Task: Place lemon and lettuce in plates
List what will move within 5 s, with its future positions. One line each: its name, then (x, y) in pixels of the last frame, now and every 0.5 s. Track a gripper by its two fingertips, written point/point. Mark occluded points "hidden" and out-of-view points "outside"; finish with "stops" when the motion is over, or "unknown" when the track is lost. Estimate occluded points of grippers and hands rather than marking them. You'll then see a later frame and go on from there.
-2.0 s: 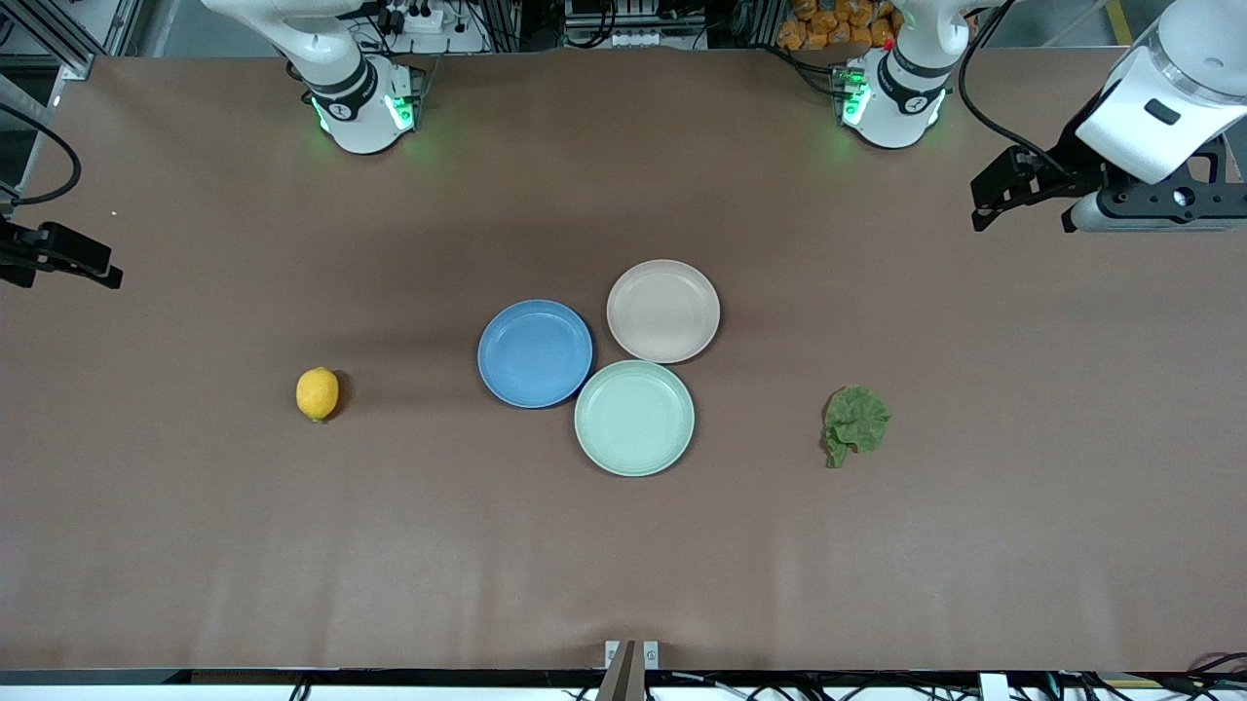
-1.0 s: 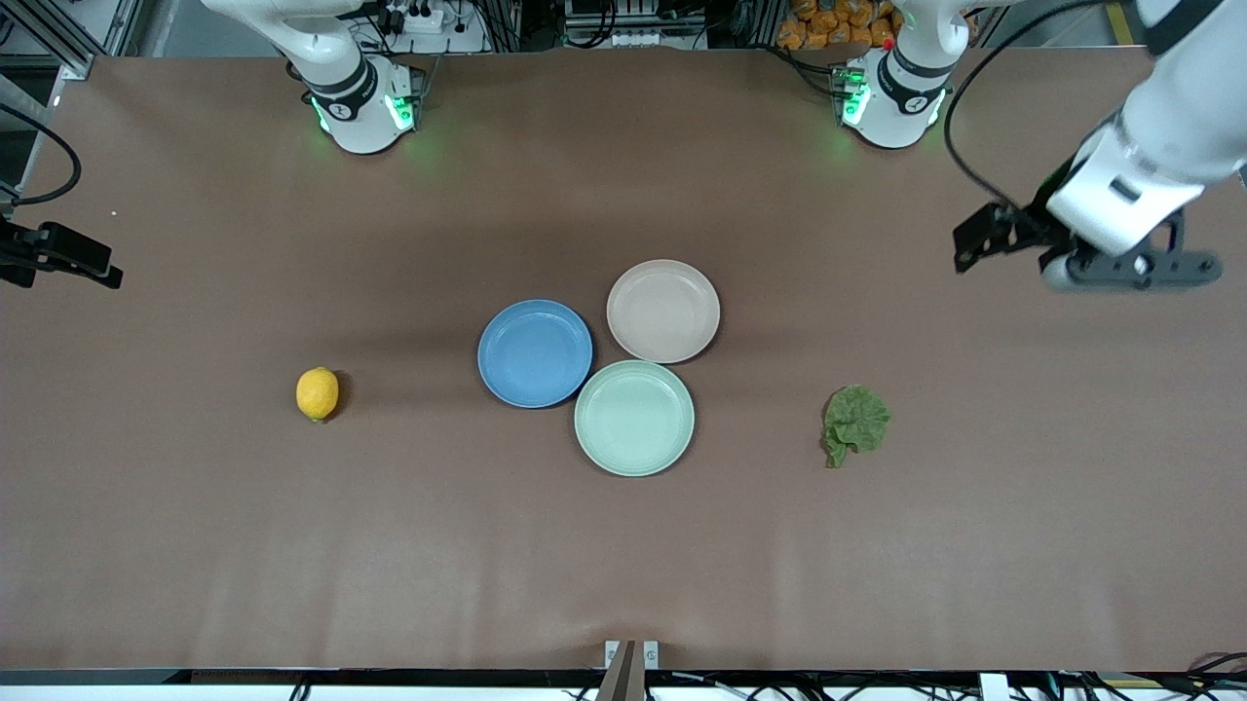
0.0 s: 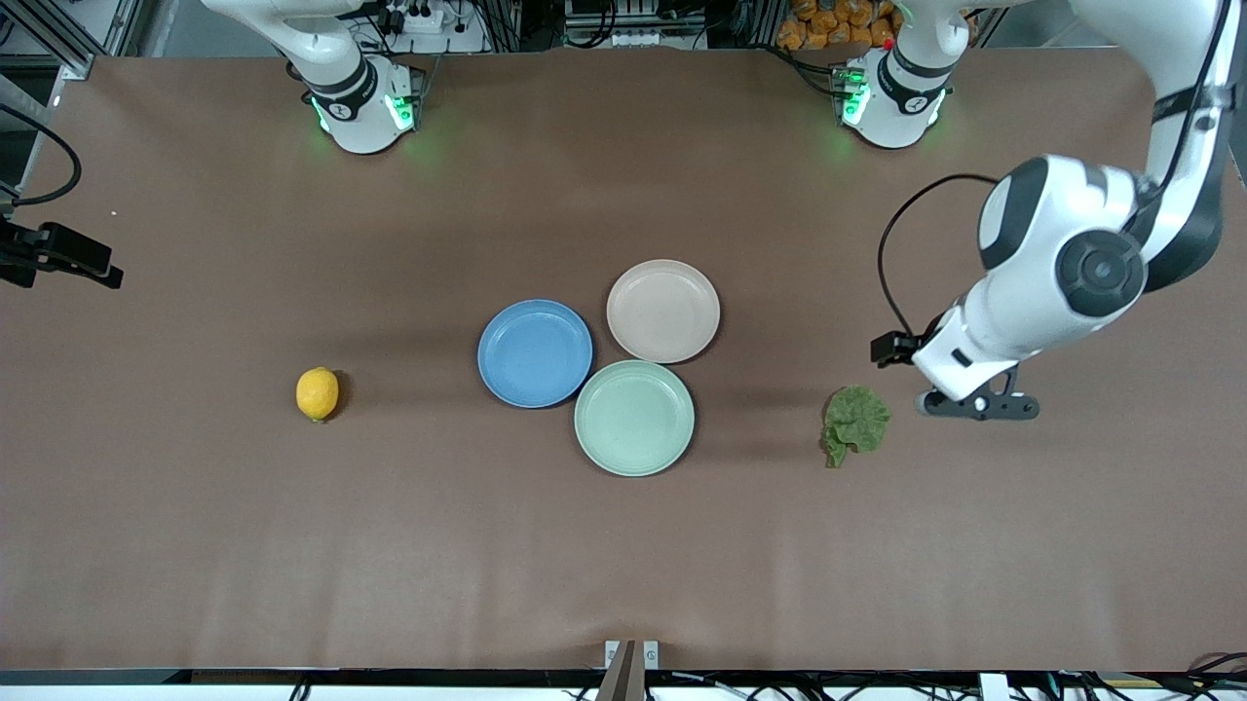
robot's left gripper: (883, 362)/(947, 365) (863, 383)/(923, 387) (846, 406)/(904, 412) (827, 421)/(882, 428) (821, 423)/(874, 431) (818, 422)/(870, 431) (818, 421)/(869, 431) (819, 420)/(870, 431) (819, 420)/(869, 430) (831, 427)/(845, 428) (840, 428)/(842, 428)
robot's right gripper: (36, 280)/(117, 281) (49, 267)/(127, 267) (99, 281)/(170, 281) (142, 322)/(206, 322) (187, 349)/(246, 349) (225, 367)/(280, 367) (256, 379)/(308, 379) (276, 387)/(326, 387) (289, 392)/(338, 394) (309, 396)/(356, 398) (318, 398)/(347, 399)

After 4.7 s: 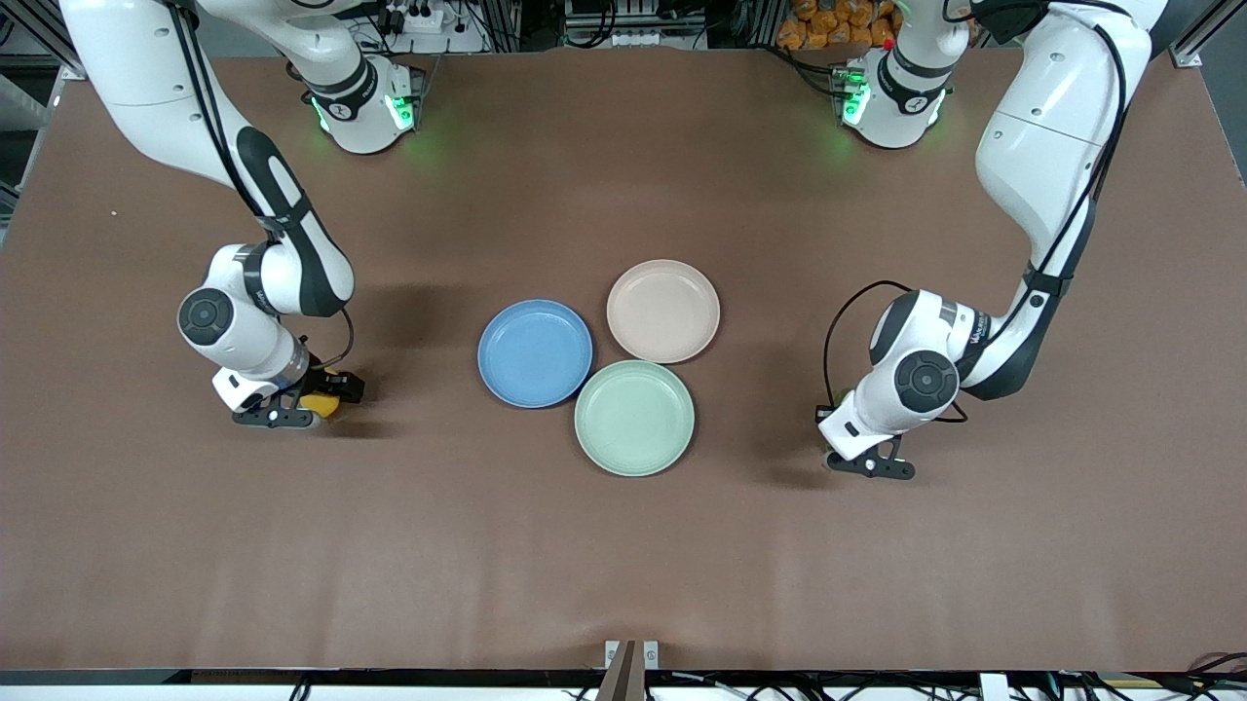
yellow lemon: (318, 393) (322, 393) (334, 394) (359, 393) (416, 379) (471, 364) (499, 357) (526, 350) stops
robot's left gripper: (839, 428)/(842, 429) (841, 425)/(843, 425) (802, 403)/(805, 403) (735, 357)/(737, 356) (719, 316)/(722, 315) (698, 301)/(700, 301) (686, 295)/(688, 294) (666, 280)/(668, 280) (653, 285)/(680, 277) (659, 318)/(711, 302) (729, 376)/(785, 355)
robot's right gripper: (310, 396)/(355, 398) (318, 398)/(347, 399) (325, 395)/(355, 396) (349, 397)/(379, 395) (409, 387)/(439, 380) (473, 364)/(503, 354) (508, 353)/(536, 344) (522, 353)/(550, 345) (516, 355)/(549, 347) (502, 363)/(550, 354) (478, 374)/(529, 368)

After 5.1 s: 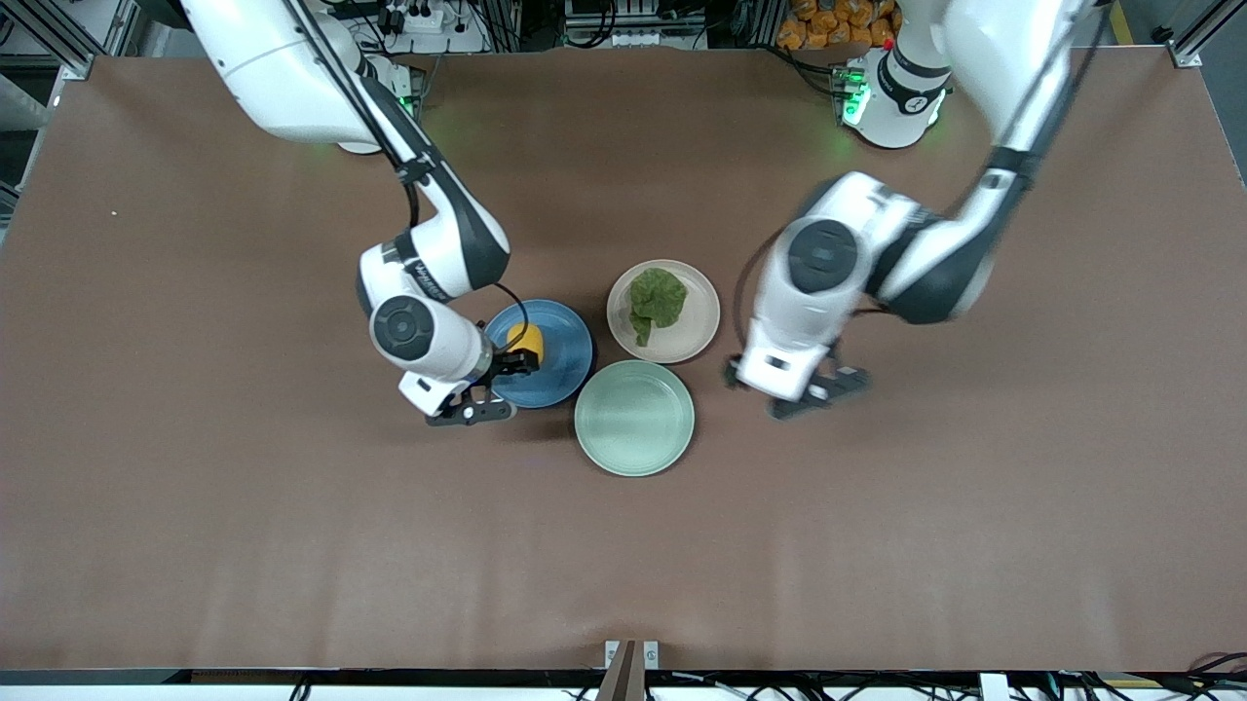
robot's left gripper: (745, 384)/(801, 363) (814, 399)/(872, 376) (842, 373)/(904, 352) (890, 320)/(956, 309) (946, 299)/(1015, 285) (970, 272)/(1048, 272) (988, 262)/(1069, 262) stops
robot's right gripper: (474, 375)/(525, 369) (403, 398)/(455, 392) (281, 401)/(332, 389) (171, 395)/(228, 387) (126, 390)/(188, 382) (71, 372)/(141, 364) (40, 317)/(122, 305) (53, 277)/(135, 272) (47, 283)/(129, 279) (59, 288)/(140, 284) (67, 277)/(146, 273)

